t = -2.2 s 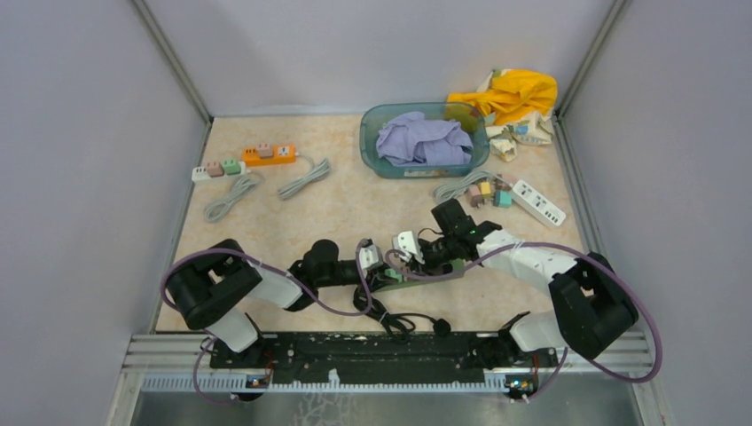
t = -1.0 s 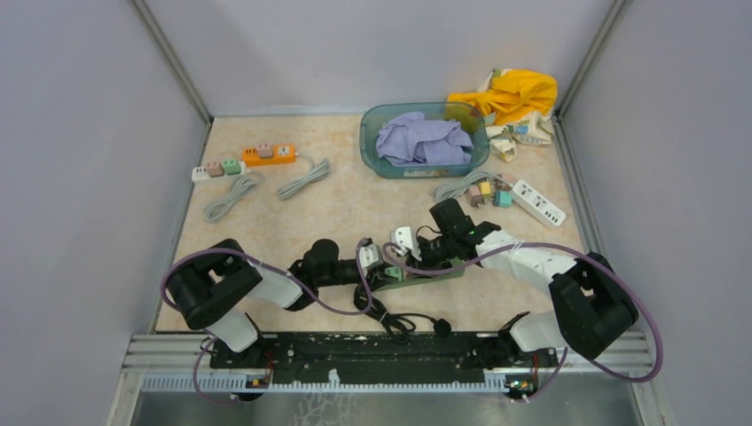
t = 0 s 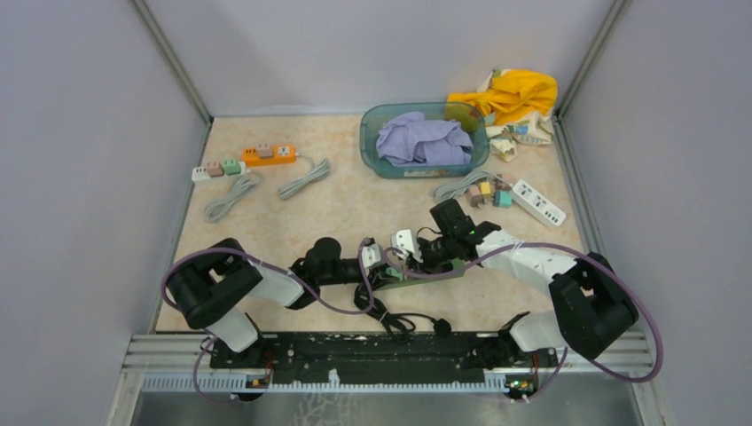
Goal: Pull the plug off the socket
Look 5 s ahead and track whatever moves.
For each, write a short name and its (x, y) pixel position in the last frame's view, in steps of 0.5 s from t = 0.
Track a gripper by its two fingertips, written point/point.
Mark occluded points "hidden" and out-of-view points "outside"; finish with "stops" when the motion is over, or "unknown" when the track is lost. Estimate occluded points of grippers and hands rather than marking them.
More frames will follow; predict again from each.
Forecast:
pink plug adapter: (409, 271) (411, 270) (413, 269) (413, 268) (414, 268) (415, 267) (418, 266) (417, 266) (418, 268) (418, 261) (418, 247)
robot's right gripper: (406, 277)/(404, 268) (410, 274)/(408, 265) (408, 273)/(408, 264) (407, 274)/(406, 266) (410, 273)/(409, 264) (413, 270)/(412, 262) (410, 270)/(409, 262) (412, 273)/(411, 264) (415, 270)/(414, 261) (412, 263)/(411, 255) (412, 252)/(412, 243)

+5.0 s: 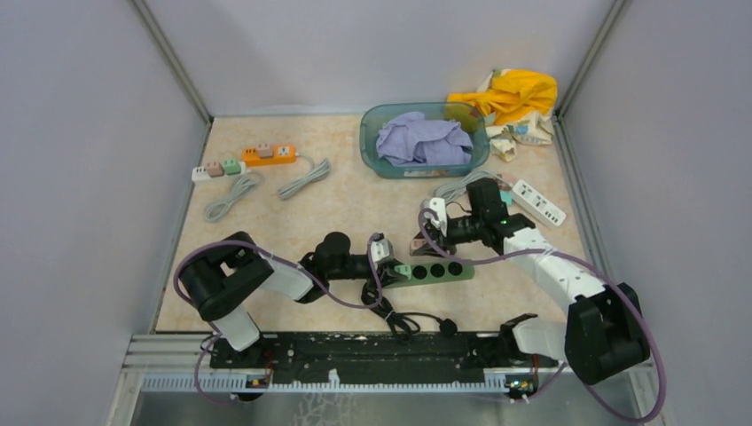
pink plug adapter: (418, 246) (443, 213) (472, 201) hidden (506, 217) hidden hidden hidden (510, 217) stops
robot's left gripper: (404, 268)/(406, 276) (404, 267)/(406, 275) (403, 267)/(405, 275) (402, 267)/(404, 275) (400, 268)/(403, 276) (400, 268)/(403, 276) (392, 262)/(400, 283) (373, 255)/(386, 284) (358, 264)/(373, 292) (359, 267)/(373, 294) (369, 263)/(382, 291)
robot's right gripper: (413, 250)/(412, 242) (437, 215)/(439, 207) (465, 190)/(473, 186) (490, 189)/(499, 189) (489, 188)/(508, 189) (452, 202)/(464, 190) (434, 230)/(438, 213) (422, 259)/(420, 236) (405, 283)/(399, 259) (396, 279)/(394, 270) (397, 278)/(395, 270)

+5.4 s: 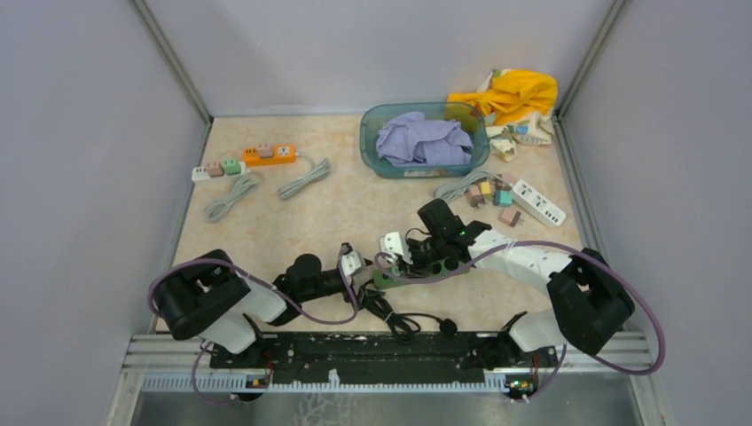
robot's left gripper: (374, 264)/(385, 292) (379, 262)/(389, 289) (381, 262)/(391, 290) (388, 263)/(396, 288) (391, 265)/(398, 287) stops

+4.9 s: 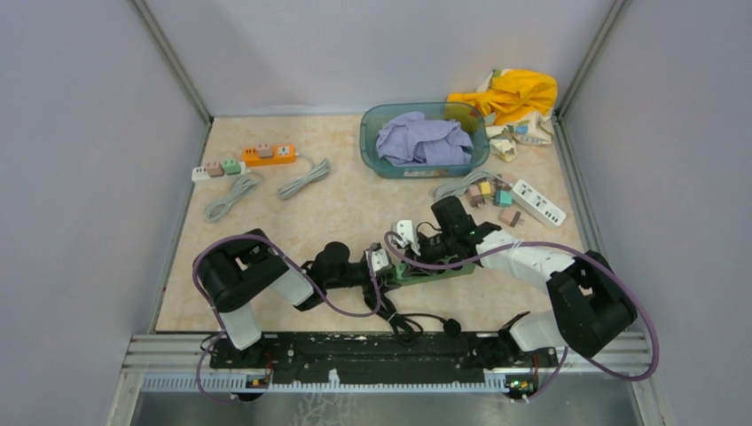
light green plug adapter: (402, 269) (403, 269) (403, 269) (403, 269) (403, 269) (404, 269) (403, 269) (405, 259) (417, 238) (435, 212) (454, 198)
robot's right gripper: (402, 272)/(401, 264) (400, 274)/(399, 266) (403, 273)/(402, 264) (400, 271)/(400, 263) (401, 275)/(400, 266) (403, 274)/(402, 265) (401, 274)/(400, 266) (398, 274)/(396, 265) (413, 245)/(414, 236) (434, 213)/(437, 205) (448, 200)/(453, 193)

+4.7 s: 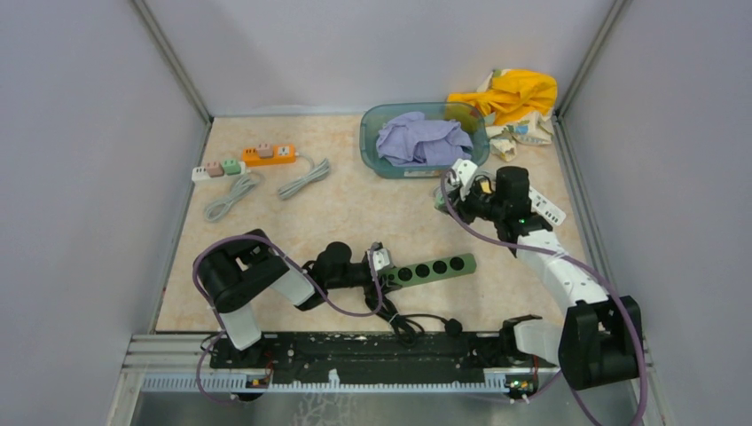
green power strip: (429, 272) (429, 272) (429, 272) (428, 271) (427, 271) (431, 268) (438, 265) (447, 240) (447, 212) stops
light green plug adapter: (442, 202) (464, 194) hidden hidden (491, 234) (491, 234) (491, 234) (491, 234) hidden hidden hidden
robot's left gripper: (396, 270)/(401, 286) (396, 270)/(401, 286) (396, 270)/(401, 286) (396, 270)/(400, 286) (395, 271)/(400, 287) (395, 272)/(399, 287) (402, 266)/(405, 282) (417, 236)/(420, 250) (416, 209)/(421, 222) (399, 189)/(412, 209) (360, 215)/(376, 232)
robot's right gripper: (441, 204)/(446, 197) (459, 189)/(465, 184) (483, 183)/(491, 181) (499, 188)/(507, 188) (492, 194)/(512, 193) (458, 204)/(472, 191) (453, 211)/(465, 195) (455, 208)/(467, 192) (456, 208)/(468, 192) (450, 216)/(459, 199) (448, 219)/(456, 201)

